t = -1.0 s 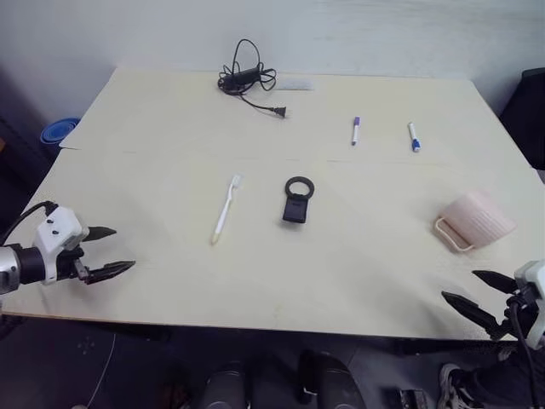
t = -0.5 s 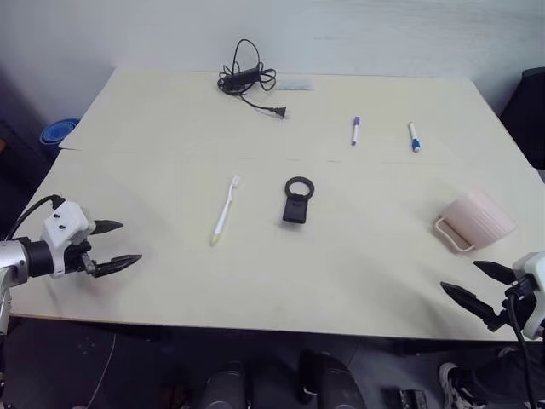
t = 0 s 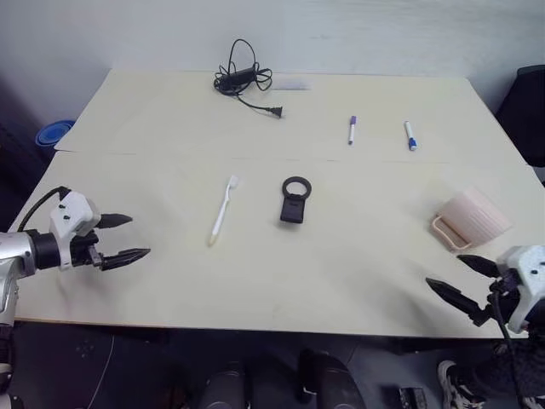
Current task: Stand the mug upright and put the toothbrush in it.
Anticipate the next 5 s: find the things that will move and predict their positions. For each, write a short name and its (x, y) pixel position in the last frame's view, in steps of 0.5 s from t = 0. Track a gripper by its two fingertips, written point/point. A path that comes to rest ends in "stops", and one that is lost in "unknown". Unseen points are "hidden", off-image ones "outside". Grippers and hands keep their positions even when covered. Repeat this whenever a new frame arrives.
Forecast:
black plastic clip with ring: (295, 199) (287, 198) (284, 198) (290, 190) hidden (534, 262) (535, 259) hidden hidden hidden (523, 251)
pink mug: (472, 220) (463, 213) (460, 211) (461, 213) (466, 218) (464, 215) (463, 214) (466, 219) (466, 212) (431, 202) (314, 177)
white toothbrush: (223, 210) (215, 210) (212, 212) (213, 212) (218, 209) (217, 210) (215, 210) (219, 210) (216, 210) (214, 210) (204, 213)
left gripper: (133, 219)/(151, 250) (186, 233)/(187, 277) (192, 217)/(196, 261) (217, 204)/(220, 249) (276, 194)/(274, 241) (278, 193)/(274, 240) (273, 195)/(269, 241) (278, 189)/(273, 236) (272, 184)/(271, 231) (262, 182)/(263, 228) (234, 179)/(241, 223)
right gripper: (456, 256)/(425, 278) (301, 200)/(286, 237) (290, 209)/(270, 226) (291, 192)/(279, 198) outside outside (530, 254)/(499, 281) (442, 220)/(415, 245) (437, 213)/(418, 230) (404, 206)/(396, 214) (294, 188)/(283, 194)

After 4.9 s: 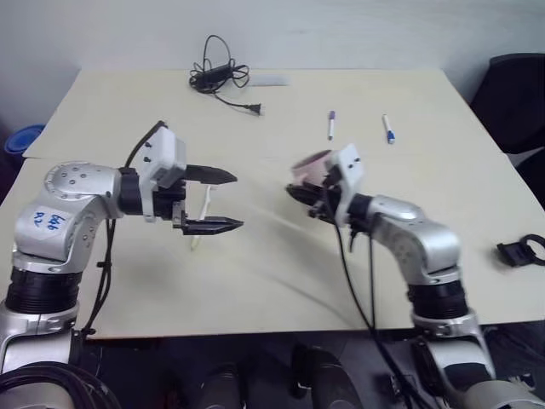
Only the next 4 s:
pink mug: (316, 174) (307, 189) (299, 196) (307, 198) (308, 197) (314, 197) (318, 197) (316, 197) (314, 195)
white toothbrush: (204, 213) (204, 213) (204, 213) (213, 210) (215, 210) (217, 206) (250, 121) (328, 114) (332, 156)
left gripper: (238, 179)/(244, 223) (220, 180)/(229, 223) (124, 209)/(143, 244) (135, 198)/(159, 218) (210, 200)/(219, 204) (227, 198)/(231, 198) (256, 116)/(259, 120) (334, 107)/(339, 111) (294, 123)/(313, 144)
right gripper: (295, 183)/(285, 188) (288, 209)/(275, 217) (323, 221)/(313, 246) (355, 202)/(345, 236) (366, 193)/(352, 232) (368, 192)/(352, 231) (394, 191)/(367, 231) (407, 196)/(375, 233) (409, 197)/(378, 233)

